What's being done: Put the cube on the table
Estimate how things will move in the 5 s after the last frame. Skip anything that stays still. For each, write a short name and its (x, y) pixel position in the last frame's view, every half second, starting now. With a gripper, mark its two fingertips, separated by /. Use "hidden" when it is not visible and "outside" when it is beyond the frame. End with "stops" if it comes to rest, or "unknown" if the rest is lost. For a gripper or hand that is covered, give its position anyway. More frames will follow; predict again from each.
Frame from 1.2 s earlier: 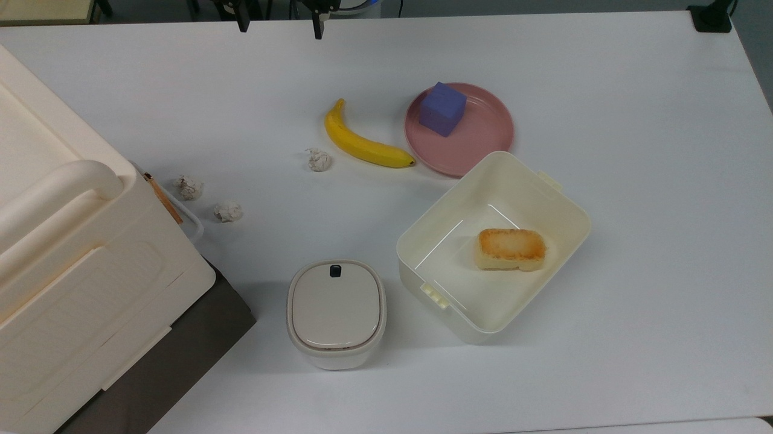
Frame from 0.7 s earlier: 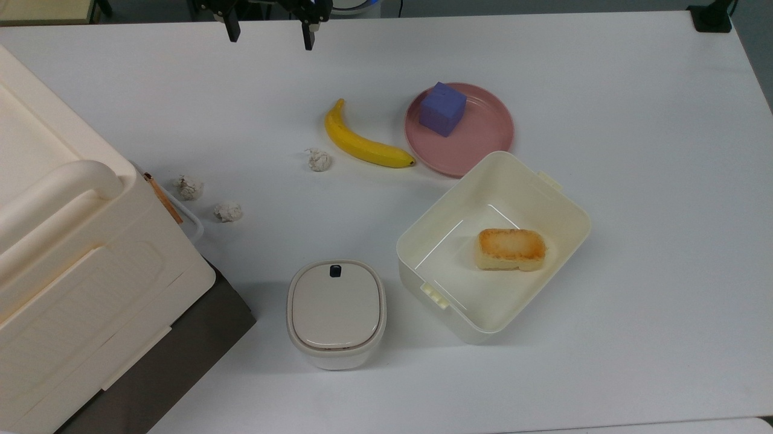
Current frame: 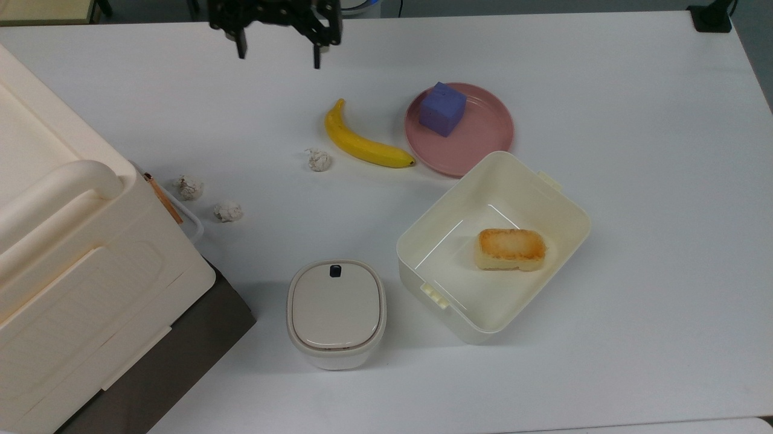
purple cube: (442, 110) (442, 110) (442, 110) (442, 110) (442, 110) (441, 111) (436, 113) (426, 120) (373, 135) (321, 162) (314, 182)
gripper: (247, 55)/(314, 65) (309, 50)/(371, 52) (360, 51)/(415, 46) (385, 65)/(432, 48) (424, 82)/(466, 64) (423, 124)/(462, 117) (423, 126)/(457, 121) (427, 127)/(453, 127) (362, 144)/(394, 151) (297, 164)/(322, 180) (290, 166)/(325, 196)

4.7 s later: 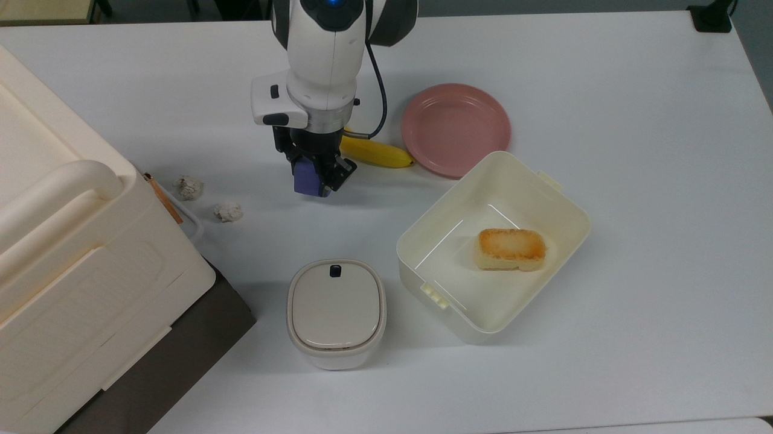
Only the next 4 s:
purple cube: (312, 172) (315, 186) (316, 195) stops
gripper: (297, 173)/(321, 190) (288, 164)/(326, 197) (264, 114)/(307, 150) outside/(309, 6) outside (211, 20)/(278, 30) (240, 42)/(306, 50) (236, 48)/(301, 54) (244, 48)/(309, 55)

